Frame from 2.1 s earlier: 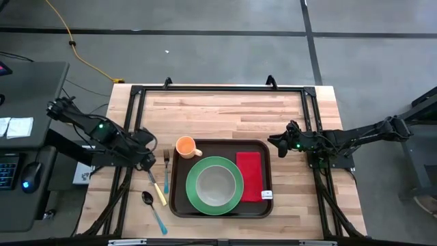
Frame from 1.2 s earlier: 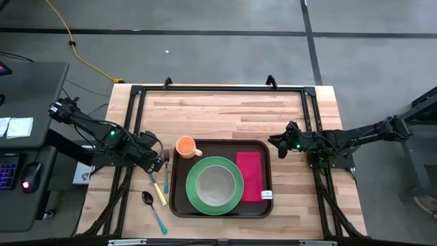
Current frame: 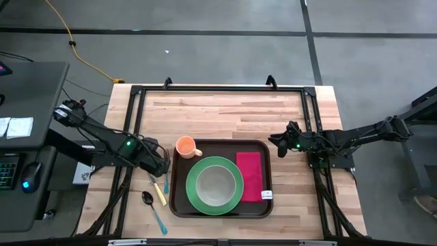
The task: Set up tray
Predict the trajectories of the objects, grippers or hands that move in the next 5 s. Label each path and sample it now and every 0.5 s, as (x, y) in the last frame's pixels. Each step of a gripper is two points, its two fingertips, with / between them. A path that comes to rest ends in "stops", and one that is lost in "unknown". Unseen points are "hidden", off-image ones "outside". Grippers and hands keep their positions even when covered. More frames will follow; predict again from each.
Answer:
robot's left gripper: (153, 164)/(158, 166) (153, 163)/(158, 165) (154, 163)/(158, 164) (153, 165)/(157, 166) (153, 164)/(157, 165) (153, 163)/(158, 165) (149, 163)/(161, 166) (152, 163)/(164, 167) (152, 163)/(164, 167) (164, 162)/(175, 166) (162, 171)/(174, 174)

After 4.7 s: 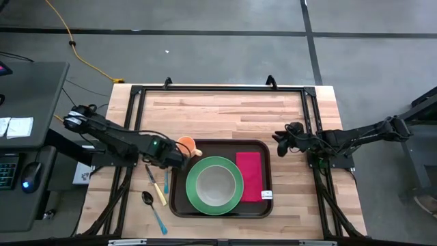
robot's left gripper: (165, 164)/(176, 167) (161, 171)/(173, 174) (161, 166)/(173, 170) (160, 168)/(171, 172) (161, 169)/(171, 172) (160, 168)/(171, 171) (160, 167)/(170, 171) stops

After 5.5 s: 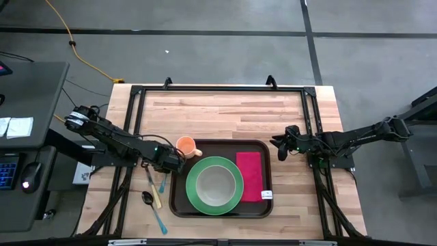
fork with teal handle: (165, 172) (165, 171) (165, 171) (164, 169) (163, 167) (162, 165) (161, 162) (162, 160) (162, 157) (163, 154) (168, 153)
robot's left gripper: (166, 169)/(167, 169) (166, 169)/(167, 169) (165, 169)/(167, 169) (161, 166)/(162, 167) (162, 164)/(164, 164) (160, 162)/(162, 162) (161, 160)/(163, 161) (160, 159)/(162, 159) (160, 154)/(162, 154) (163, 151)/(165, 151) (169, 149)/(171, 150)

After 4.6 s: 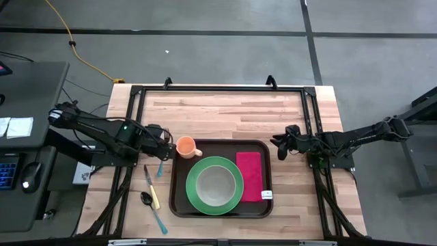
fork with teal handle: (163, 153) (169, 153) (174, 153) (179, 153) (186, 153) (198, 154) (214, 145) (226, 143) (234, 145) (239, 146) (242, 147)
robot's left gripper: (164, 150)/(166, 151) (170, 149)/(172, 150) (175, 150)/(177, 151) (180, 150)/(182, 151) (187, 149)/(189, 150) (198, 153)/(200, 153) (217, 141)/(219, 142) (226, 141)/(228, 142) (236, 142)/(238, 142) (239, 142)/(241, 142) (243, 144)/(245, 145)
robot's right gripper: (270, 140)/(272, 137) (266, 138)/(268, 136) (265, 140)/(267, 137) (260, 144)/(262, 141) (259, 148)/(260, 145) (260, 146)/(262, 143) (261, 142)/(262, 138) (263, 137)/(265, 134) (265, 133)/(267, 129) (265, 136)/(266, 132) (264, 136)/(263, 132)

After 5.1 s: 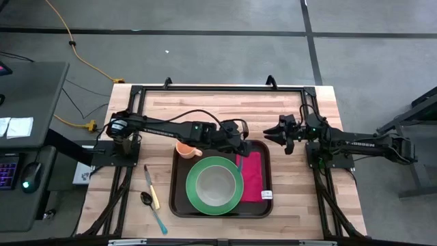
robot's right gripper: (264, 136)/(264, 132) (264, 137)/(264, 134) (265, 138)/(263, 133) (256, 140)/(254, 133) (249, 140)/(248, 134) (246, 141)/(245, 135) (244, 141)/(244, 135) stops

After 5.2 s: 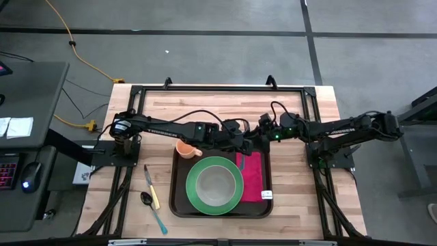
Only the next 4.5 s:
robot's left gripper: (245, 143)/(246, 143) (244, 143)/(246, 143) (244, 143)/(246, 143) (244, 143)/(247, 144) (245, 144)/(247, 144) (241, 144)/(249, 147) (232, 147)/(243, 151) (209, 148)/(220, 152) (188, 146)/(200, 152) (179, 141)/(191, 147)

